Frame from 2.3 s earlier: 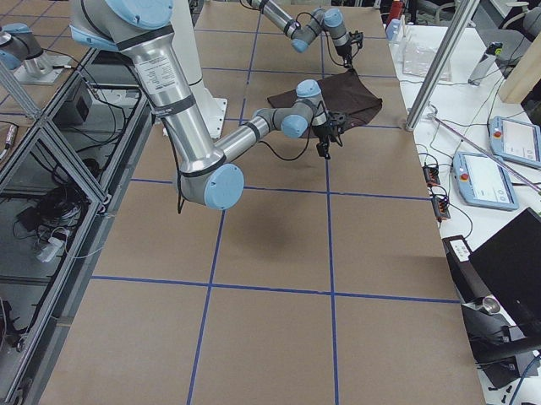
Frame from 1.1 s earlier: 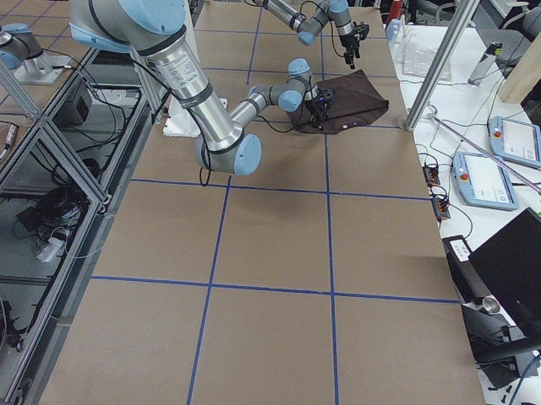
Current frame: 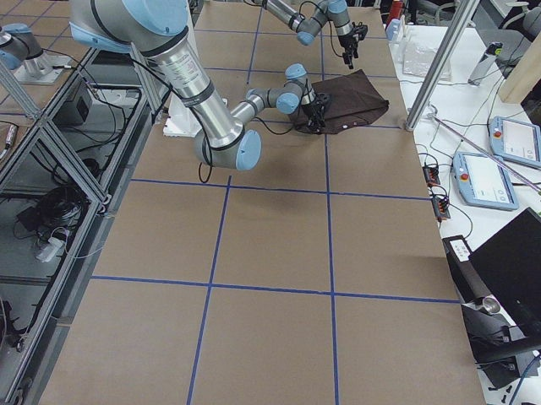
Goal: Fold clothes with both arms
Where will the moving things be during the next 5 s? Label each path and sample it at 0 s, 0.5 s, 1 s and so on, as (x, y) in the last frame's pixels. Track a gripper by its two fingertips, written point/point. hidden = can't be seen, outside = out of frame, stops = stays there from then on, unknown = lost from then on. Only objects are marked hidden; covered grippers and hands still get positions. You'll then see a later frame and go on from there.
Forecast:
dark brown T-shirt: (340, 103) (340, 103) (335, 106) (320, 115) (306, 123) (300, 127) stops
robot's right gripper: (323, 128)/(320, 134) (322, 129)/(320, 133) (319, 131)/(319, 131) (302, 127)/(302, 128) (274, 140)/(274, 140) (266, 144)/(265, 148) (259, 134)/(258, 147) (248, 130)/(250, 141) (243, 130)/(245, 139) (244, 130)/(246, 136) (246, 132)/(246, 134)

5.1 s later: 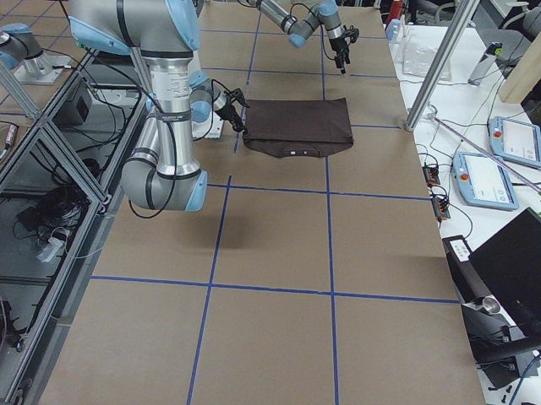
robot's left gripper: (347, 66)/(343, 75) (347, 66)/(343, 75) (347, 67)/(342, 76) (346, 67)/(341, 76) (346, 67)/(341, 76) (321, 73)/(318, 78) (280, 78)/(277, 81) (255, 90)/(257, 93) (242, 103)/(244, 105) stops
robot's right gripper: (246, 132)/(246, 134) (248, 132)/(248, 132) (247, 139)/(247, 139) (240, 148)/(240, 148) (242, 134)/(242, 144) (248, 125)/(247, 142) (259, 126)/(256, 144) stops

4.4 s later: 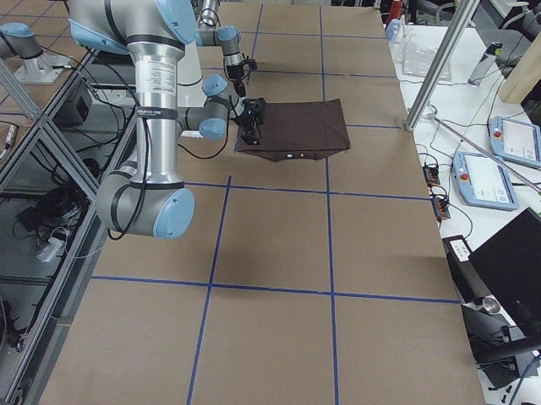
robot's right gripper: (262, 125)/(259, 144) (262, 126)/(259, 144) (262, 126)/(259, 144) (262, 126)/(259, 145) (262, 128)/(259, 146) (267, 131)/(261, 147) (265, 138)/(258, 152) (262, 142)/(255, 154) (257, 145)/(251, 155) (255, 146)/(250, 156) (253, 148)/(248, 156)

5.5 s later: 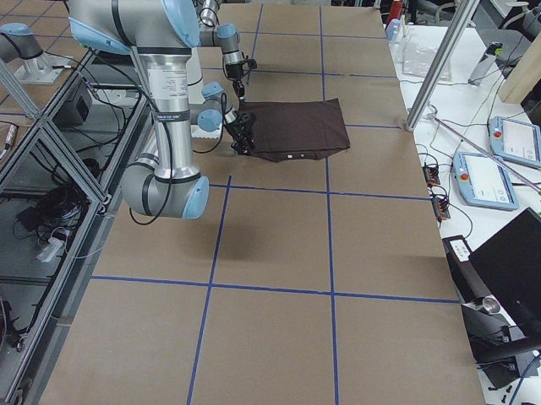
dark brown T-shirt: (293, 130) (293, 130) (292, 127) (290, 124) (281, 121) (277, 118) (283, 119) (289, 121) stops
robot's left gripper: (242, 106)/(242, 107) (242, 106)/(242, 106) (242, 105)/(242, 105) (242, 88)/(242, 88) (237, 60)/(237, 60) (266, 69)/(266, 69) (293, 79)/(293, 79) (310, 88)/(310, 88) (312, 91)/(312, 92) (308, 84)/(308, 92) (308, 83)/(309, 91)
robot's right gripper: (253, 149)/(249, 155) (253, 148)/(250, 152) (252, 149)/(251, 149) (251, 132)/(251, 133) (243, 113)/(243, 113) (262, 115)/(262, 116) (291, 123)/(291, 123) (307, 131)/(306, 132) (309, 134)/(308, 136) (306, 120)/(302, 132) (292, 120)/(291, 133)

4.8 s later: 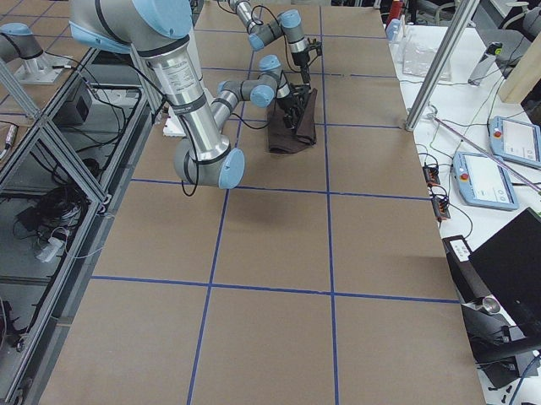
robot's left gripper: (308, 83)/(308, 91) (309, 83)/(309, 91) (308, 81)/(308, 89) (307, 79)/(307, 87) (306, 82)/(306, 90) (310, 92)/(310, 101) (317, 92)/(318, 103) (334, 79)/(334, 91) (339, 71)/(338, 81) (333, 41)/(329, 51) (319, 9)/(312, 17)
robot's right gripper: (296, 118)/(293, 131) (292, 125)/(291, 137) (302, 129)/(302, 140) (331, 133)/(329, 145) (355, 129)/(354, 142) (356, 127)/(355, 141) (355, 129)/(355, 143) (355, 130)/(354, 145) (354, 128)/(354, 143) (348, 156)/(353, 174) (311, 198)/(319, 220)

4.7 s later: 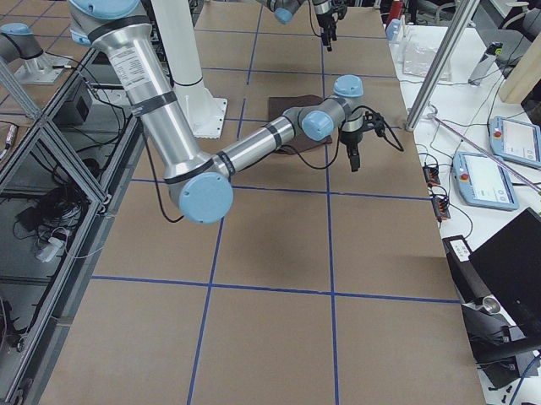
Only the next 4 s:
robot's left gripper: (330, 29)/(324, 38) (313, 3)/(307, 10) outside/(299, 2) outside/(295, 2) stops
robot's right gripper: (340, 170)/(347, 189) (292, 217)/(297, 241) (256, 249)/(254, 277) stops

